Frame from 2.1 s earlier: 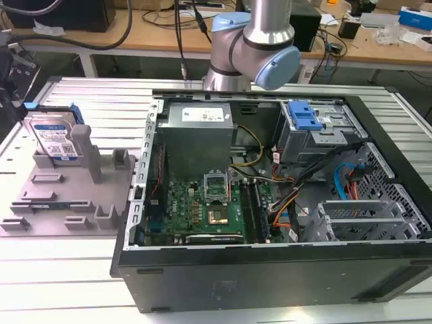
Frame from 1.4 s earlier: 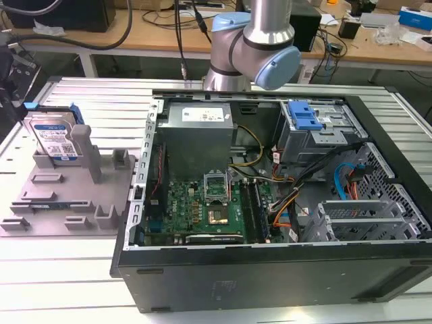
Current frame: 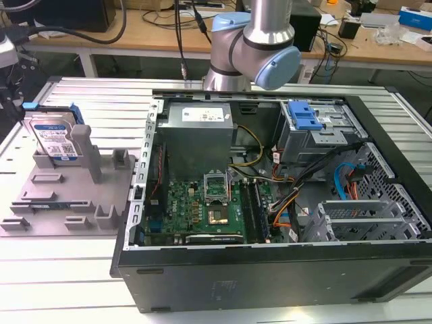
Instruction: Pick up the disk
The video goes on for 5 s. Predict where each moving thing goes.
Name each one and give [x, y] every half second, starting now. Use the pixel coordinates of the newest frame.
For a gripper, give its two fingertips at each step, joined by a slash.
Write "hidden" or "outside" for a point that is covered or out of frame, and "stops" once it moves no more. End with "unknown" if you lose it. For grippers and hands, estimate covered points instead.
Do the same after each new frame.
gripper: [22, 123]/[13, 116] [23, 122]/[13, 117] [27, 119]/[11, 119] [34, 114]/[9, 123] [33, 113]/[10, 124] [33, 112]/[10, 125] [32, 112]/[10, 126] [32, 111]/[11, 127] stops

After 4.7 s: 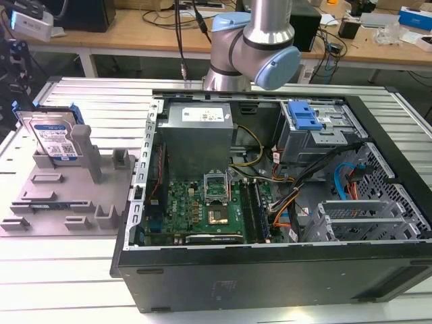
gripper: [32, 110]/[12, 129] [32, 109]/[13, 129] [34, 108]/[16, 127] [38, 101]/[22, 119] [45, 90]/[32, 107] [40, 86]/[27, 103] [36, 85]/[23, 102] [34, 88]/[20, 104] [34, 91]/[20, 107] [34, 93]/[22, 110] [35, 96]/[23, 112]

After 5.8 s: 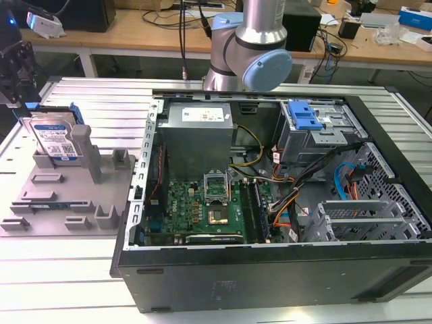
gripper: [36, 101]/[24, 117] [37, 103]/[25, 119] [38, 105]/[26, 121] [39, 107]/[28, 123] [39, 109]/[29, 125] [40, 111]/[29, 127] stops

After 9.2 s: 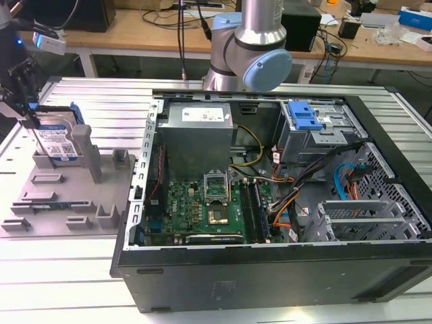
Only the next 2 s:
hard disk in blue caddy: [54, 135] [52, 131] [49, 122] [44, 110] [38, 96]
gripper: [37, 120]/[34, 128] [34, 115]/[31, 123] [29, 106]/[25, 113] [21, 92]/[17, 99] [12, 76]/[8, 83]

